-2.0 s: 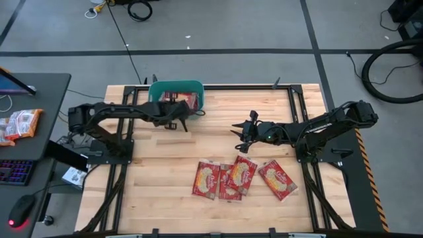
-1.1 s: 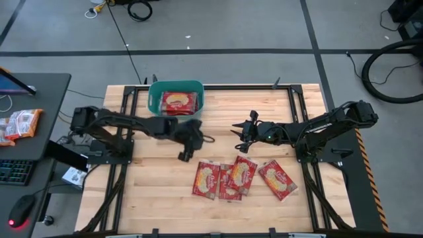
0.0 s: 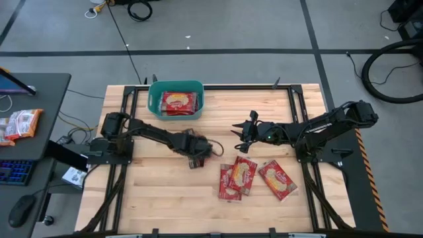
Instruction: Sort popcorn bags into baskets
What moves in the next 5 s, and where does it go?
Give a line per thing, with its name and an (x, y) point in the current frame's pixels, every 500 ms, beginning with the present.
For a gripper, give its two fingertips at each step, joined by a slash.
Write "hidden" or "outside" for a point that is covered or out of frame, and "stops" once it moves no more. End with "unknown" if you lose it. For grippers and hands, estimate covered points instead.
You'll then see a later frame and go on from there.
red popcorn bag: (197, 152) (196, 143) (195, 142) (195, 142) (194, 140) (186, 130) (181, 118) (180, 107) (179, 101) stops
robot's left gripper: (194, 146)/(195, 151) (193, 144)/(193, 150) (190, 145)/(187, 155) (191, 144)/(189, 152) (189, 148)/(189, 148) (185, 139)/(185, 139) (172, 109)/(172, 109) (171, 100)/(171, 100) (173, 100)/(173, 100) (179, 108)/(179, 110) (199, 126)/(199, 130)

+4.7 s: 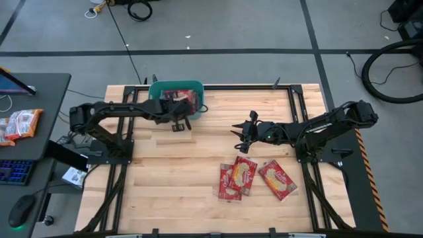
red popcorn bag: (230, 182) (230, 182) (230, 182) (230, 182) (217, 168) (207, 159) (198, 153) stops
red popcorn bag: (242, 175) (242, 175) (242, 175) (242, 175) (240, 170) (239, 168) stops
robot's left gripper: (181, 108)/(182, 111) (205, 141)/(205, 145) (223, 170)/(222, 174) (230, 176)/(230, 179) (214, 160)/(214, 164) (195, 147)/(196, 151) (190, 145)/(189, 148) (187, 152)/(185, 155) (192, 154)/(187, 159) (193, 154)/(188, 158) (192, 157)/(192, 157)
robot's right gripper: (231, 131)/(232, 126) (231, 131)/(232, 126) (237, 131)/(238, 126) (244, 141)/(245, 136) (244, 145)/(245, 140) stops

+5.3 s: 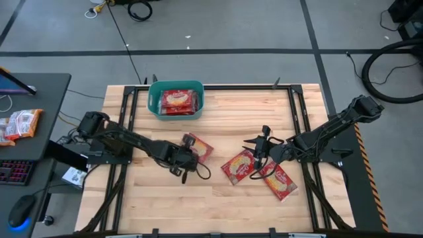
red popcorn bag: (196, 148) (186, 121) (177, 94) stops
red popcorn bag: (239, 167) (239, 167) (239, 167) (239, 167) (239, 167) (239, 167) (239, 167) (240, 166) (239, 164) (212, 157) (202, 153)
robot's left gripper: (192, 153)/(191, 154) (182, 119)/(182, 120) (176, 101)/(176, 101) (177, 101)/(177, 101) (179, 100)/(179, 106) (197, 109)/(198, 115) (221, 135)/(221, 142) (235, 165)/(234, 172) (230, 172)/(229, 179) (201, 166)/(201, 172) (204, 154)/(207, 161)

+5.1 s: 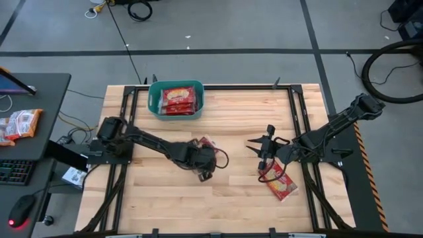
red popcorn bag: (202, 152) (201, 151) (199, 151) (196, 151) (196, 151) (194, 150) (192, 148) (189, 145) (180, 118) (177, 96) (176, 93)
robot's left gripper: (205, 157)/(208, 163) (197, 155)/(201, 160) (194, 152)/(193, 157) (198, 156)/(198, 163) (197, 156)/(198, 165) (197, 156)/(197, 165) (197, 157)/(197, 161) (189, 150)/(189, 151) (180, 121)/(180, 121) (177, 99)/(177, 99) (176, 96)/(177, 98)

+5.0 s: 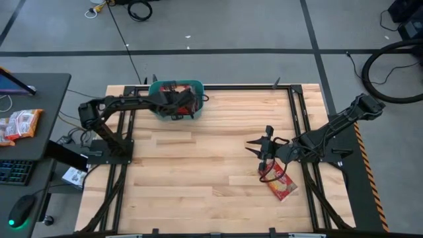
red popcorn bag: (278, 180) (278, 180) (278, 180) (278, 180) (271, 180) (248, 176) (242, 174) (233, 174) (224, 169) (213, 159) (213, 157)
robot's left gripper: (176, 96)/(177, 98) (192, 105)/(193, 110) (200, 131)/(200, 135) (190, 137)/(190, 141) (190, 144)/(190, 148) (194, 146)/(194, 150) (194, 146)/(194, 151) (198, 150)/(198, 154) (200, 155)/(200, 159) (193, 154)/(193, 158) (202, 156)/(203, 162)
robot's right gripper: (246, 148)/(247, 143) (246, 155)/(247, 149) (256, 173)/(256, 168) (279, 177)/(280, 173) (252, 173)/(253, 170) (237, 168)/(237, 166) (254, 172)/(254, 169) (225, 175)/(224, 172) (244, 181)/(244, 178) (216, 171)/(216, 170) (227, 158)/(227, 157)

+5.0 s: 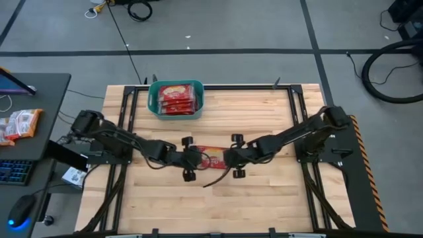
red popcorn bag: (213, 157) (213, 157) (212, 153) (209, 153) (205, 150) (192, 131) (178, 104) (174, 93) stops
robot's left gripper: (202, 156)/(203, 162) (216, 162)/(216, 171) (214, 161)/(215, 169) (212, 164)/(212, 165) (208, 159)/(208, 159) (194, 131)/(194, 131) (182, 104)/(182, 104) (178, 97)/(179, 97) (177, 96)/(179, 100) (179, 100)/(180, 103) (179, 109)/(180, 110)
robot's right gripper: (227, 158)/(227, 157) (238, 147)/(238, 146) (238, 149)/(239, 149) (239, 153)/(239, 152) (240, 153)/(240, 153) (239, 153)/(239, 152) (239, 153)/(239, 152) (239, 153)/(239, 153) (240, 153)/(240, 153) (250, 148)/(250, 147) (256, 145)/(256, 144)

